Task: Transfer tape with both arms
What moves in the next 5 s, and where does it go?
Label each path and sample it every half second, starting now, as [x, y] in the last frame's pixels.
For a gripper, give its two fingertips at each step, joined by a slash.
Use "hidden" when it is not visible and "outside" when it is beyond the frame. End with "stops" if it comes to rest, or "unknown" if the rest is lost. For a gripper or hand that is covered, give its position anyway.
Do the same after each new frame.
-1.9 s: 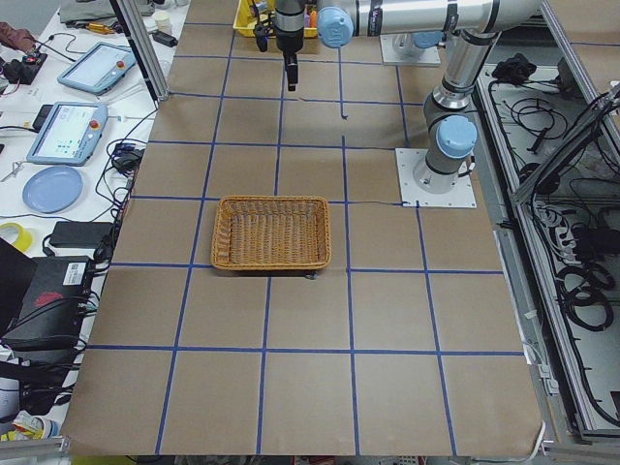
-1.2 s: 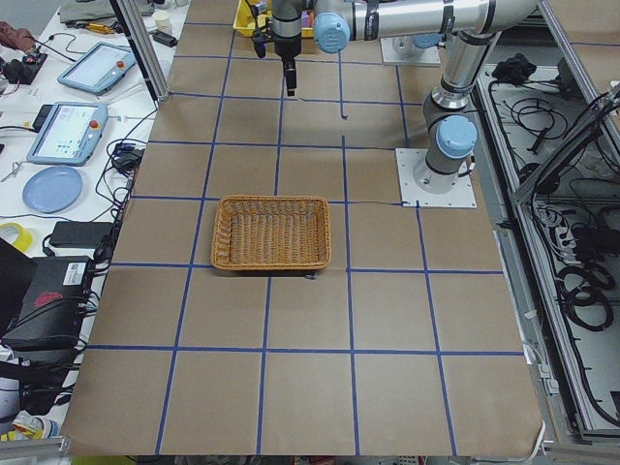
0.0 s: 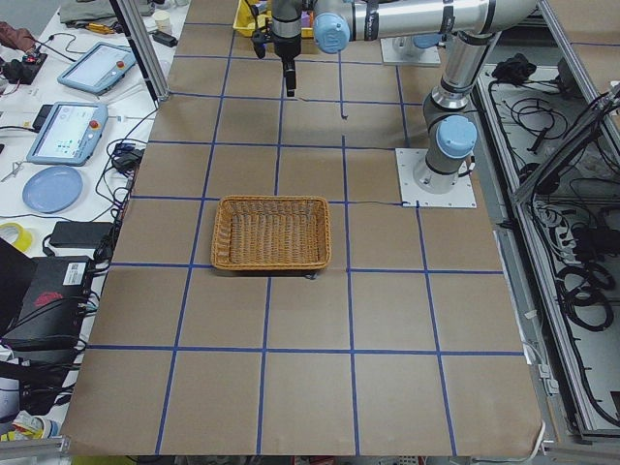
robot's right gripper: outside outside outside outside outside [278, 7]/outside [283, 14]/[278, 9] [281, 12]/[279, 10] outside [251, 4]/[249, 2] [239, 37]/[239, 34]

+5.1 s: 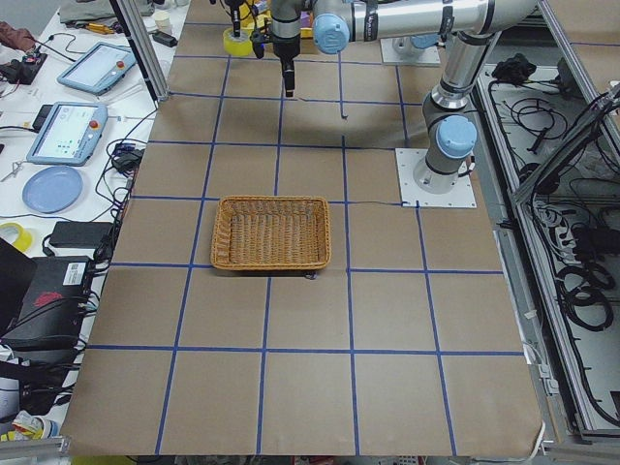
yellow tape roll: [237, 42] [231, 76] [233, 89] [233, 90] [233, 91] [233, 92] [233, 92] [233, 92] [233, 93] [232, 92] [228, 85]
robot's left gripper: [290, 98]/[287, 79] [289, 99]/[287, 80] [289, 99]/[287, 80] [289, 99]/[286, 80] [287, 102]/[284, 83] [253, 107]/[252, 86] [231, 100]/[230, 80] [228, 104]/[228, 84] [236, 110]/[236, 91] [238, 108]/[238, 99] [231, 96]/[231, 91]
robot's right gripper: [237, 41]/[237, 38] [230, 75]/[230, 72] [233, 86]/[233, 83] [234, 87]/[232, 79] [242, 63]/[238, 50] [271, 16]/[267, 2] outside outside outside stops

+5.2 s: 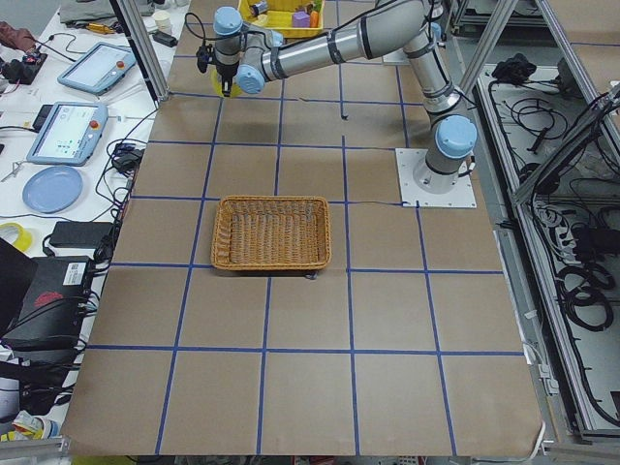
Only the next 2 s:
yellow tape roll: [227, 82] [237, 125] [249, 165] [262, 199] [275, 233]
robot's left gripper: [227, 98]/[227, 92] [227, 127]/[227, 121] [251, 198]/[252, 191] [266, 238]/[268, 227] [271, 227]/[274, 201]

